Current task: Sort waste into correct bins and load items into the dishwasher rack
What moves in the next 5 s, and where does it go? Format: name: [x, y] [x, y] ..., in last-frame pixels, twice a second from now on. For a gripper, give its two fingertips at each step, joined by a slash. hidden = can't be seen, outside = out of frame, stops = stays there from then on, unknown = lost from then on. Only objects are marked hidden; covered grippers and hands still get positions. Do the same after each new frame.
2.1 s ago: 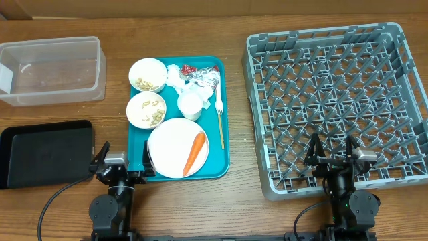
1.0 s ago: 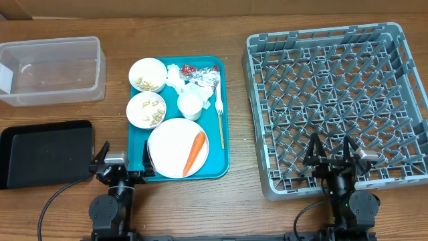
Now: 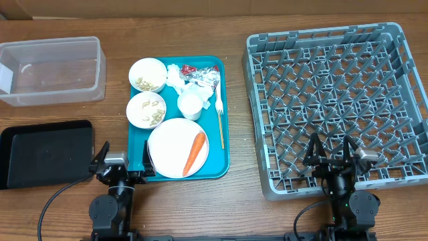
robot's left gripper: [109, 143]/[145, 142] [111, 143]/[147, 142] [145, 140]/[170, 149] [130, 138]/[160, 135] [131, 118]/[162, 109] [124, 125]/[155, 114] [125, 130]/[155, 121] [110, 130]/[142, 119] [109, 129]/[138, 113] [116, 133]/[144, 117] [125, 133]/[143, 123]

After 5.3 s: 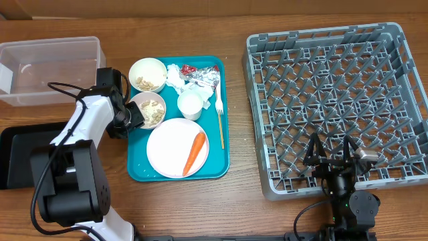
pink bowl: [146, 110] [148, 112] [144, 96] [116, 70] [89, 82] [49, 115] [14, 150] [2, 164] hidden hidden hidden
robot's left gripper: [129, 131]/[139, 125] [134, 125]/[134, 125] [127, 109]/[127, 109] [99, 83]/[99, 83] [73, 100]/[73, 100] [39, 136]/[39, 136] outside outside outside outside outside

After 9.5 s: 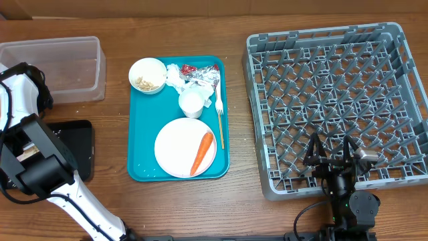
pink bowl: hidden hidden [9, 133] [20, 144] [18, 128] [34, 113] [75, 100] [116, 87] [139, 80] [156, 111] [144, 124]
robot's left gripper: outside outside outside outside outside [2, 131]/[2, 131] [56, 92]/[56, 92] [107, 81]/[107, 81] [119, 84]/[119, 84] [122, 107]/[122, 107] [114, 108]/[120, 102]

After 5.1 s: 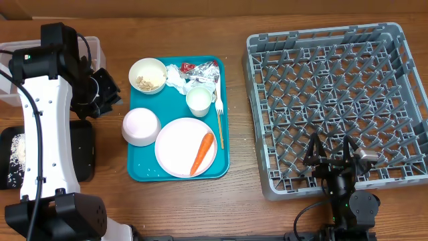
white bowl: [148, 76] [148, 76] [148, 76] [148, 76] [148, 76] [148, 76] [148, 76] [148, 75] [149, 75] [151, 75] [157, 77]
robot's left gripper: [113, 110]/[123, 101] [113, 114]/[143, 97] [115, 112]/[148, 94] [132, 98]/[163, 82] [142, 91]/[164, 71] [137, 93]/[154, 70] [140, 98]/[155, 76] [142, 99]/[154, 80] [144, 93]/[150, 85] [144, 93]/[149, 86] [146, 90]/[146, 90]

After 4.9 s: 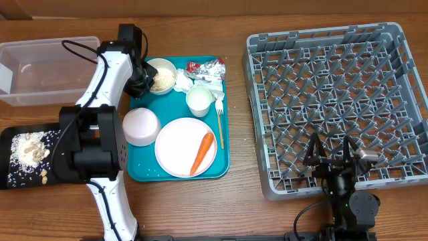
white bowl: [158, 76] [152, 78] [110, 50] [80, 40] hidden hidden [1, 161] hidden hidden hidden hidden
robot's left gripper: [146, 90]/[147, 90] [137, 88]/[137, 88] [95, 60]/[95, 60] outside outside outside outside outside outside outside outside

